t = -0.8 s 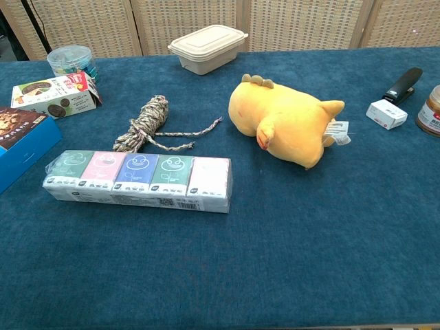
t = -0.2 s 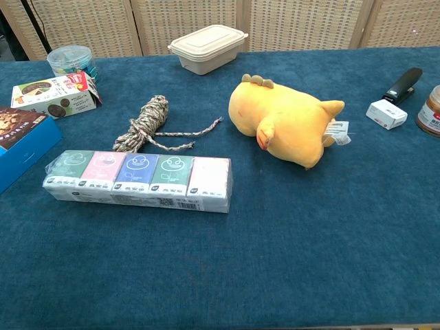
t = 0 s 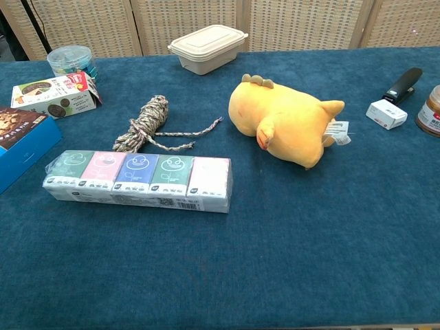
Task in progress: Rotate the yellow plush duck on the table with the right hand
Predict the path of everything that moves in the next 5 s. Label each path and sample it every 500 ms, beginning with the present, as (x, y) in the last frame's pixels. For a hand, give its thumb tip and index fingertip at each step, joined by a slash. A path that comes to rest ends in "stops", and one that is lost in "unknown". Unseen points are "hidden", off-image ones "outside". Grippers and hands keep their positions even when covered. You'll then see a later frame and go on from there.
yellow plush duck: (283, 122) (283, 122) (283, 122) (283, 122) (283, 122) (284, 124) (286, 123) (283, 122) (284, 122) (290, 122) (300, 122)
five-fingered robot hand: outside outside (355, 59)/(377, 23) (288, 82)/(311, 44) (247, 101)/(273, 59) (235, 121)/(262, 72) (255, 129)/(283, 78) (230, 118)/(255, 66) (226, 111)/(252, 62) (243, 116)/(270, 67) (267, 126)/(294, 73)

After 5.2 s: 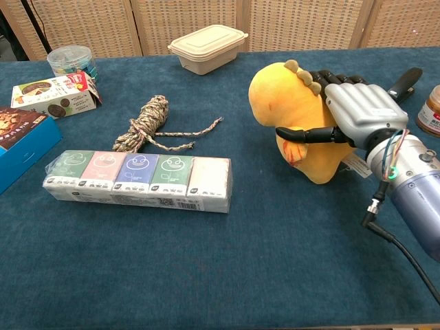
yellow plush duck: (305, 122) (284, 124) (280, 124) (288, 126) (292, 126) (281, 124) (282, 125) (299, 122) (319, 119) (302, 122) (282, 126)
five-fingered robot hand: (277, 131)/(303, 75) (269, 126)/(294, 68) (222, 123)/(246, 74) (245, 132)/(269, 80) (268, 143)/(292, 85) (268, 138)/(291, 81) (243, 134)/(266, 81) (274, 142)/(300, 89) (309, 151)/(338, 93) (315, 148)/(339, 90) (315, 111)/(338, 49)

